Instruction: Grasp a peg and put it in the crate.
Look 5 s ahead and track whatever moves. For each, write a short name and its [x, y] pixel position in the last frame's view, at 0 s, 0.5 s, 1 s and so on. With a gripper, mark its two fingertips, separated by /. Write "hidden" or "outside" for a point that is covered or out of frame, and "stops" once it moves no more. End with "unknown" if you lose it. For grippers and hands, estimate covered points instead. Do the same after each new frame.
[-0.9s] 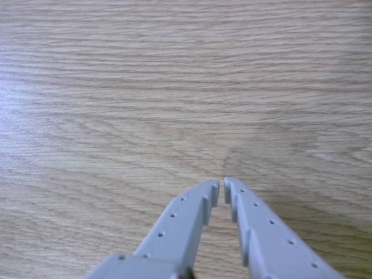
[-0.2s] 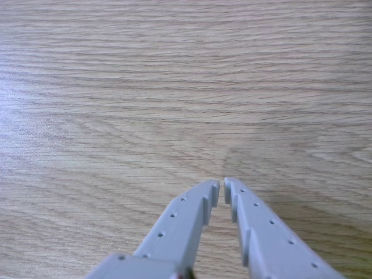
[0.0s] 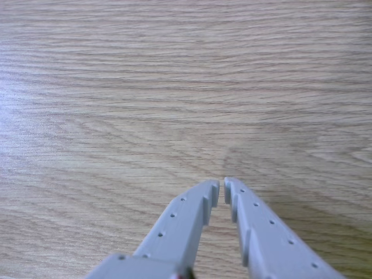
blue clothes peg: hidden hidden hidden hidden hidden hidden [350, 164] [240, 148] [214, 157] [189, 181] [200, 181]
white robot gripper: [216, 182]/[228, 179] [216, 182]/[228, 179] [216, 182]/[228, 179] [216, 182]/[228, 179] [216, 182]/[228, 179] [216, 182]/[228, 180] [212, 182]/[228, 180] [192, 181]/[227, 180] [154, 180]/[227, 180] [159, 179]/[227, 180] [168, 178]/[228, 180]

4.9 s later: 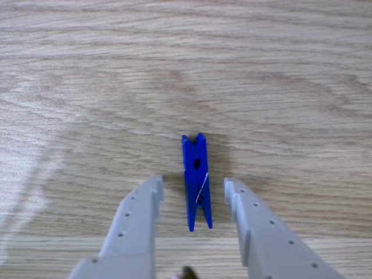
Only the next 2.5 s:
blue clothes peg: [196, 181] [214, 181] [214, 181] [214, 181] [213, 180] [210, 197]
white robot gripper: [160, 178]/[227, 180] [199, 180]/[229, 180] [199, 180]/[230, 180] [199, 180]/[230, 180] [198, 179]/[228, 179] [201, 179]/[227, 178]

